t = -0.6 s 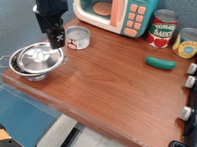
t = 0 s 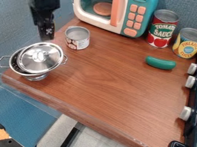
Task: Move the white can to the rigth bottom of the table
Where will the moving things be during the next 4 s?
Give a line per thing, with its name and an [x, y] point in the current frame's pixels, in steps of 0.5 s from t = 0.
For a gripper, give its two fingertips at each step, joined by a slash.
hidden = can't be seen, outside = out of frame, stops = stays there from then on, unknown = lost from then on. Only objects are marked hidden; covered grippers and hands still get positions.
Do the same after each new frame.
short white mushroom can: [78, 38] [78, 38] [78, 38] [78, 38] [78, 38] [84, 41] [92, 49] [110, 72] [130, 98]
black robot gripper: [48, 40]/[45, 33] [44, 31]/[48, 23] [41, 23]/[52, 14] [52, 29]/[65, 21] [61, 34]/[73, 25] [67, 42]/[80, 34] [75, 51]/[89, 43] [92, 71]/[106, 62] [109, 95]/[126, 84]

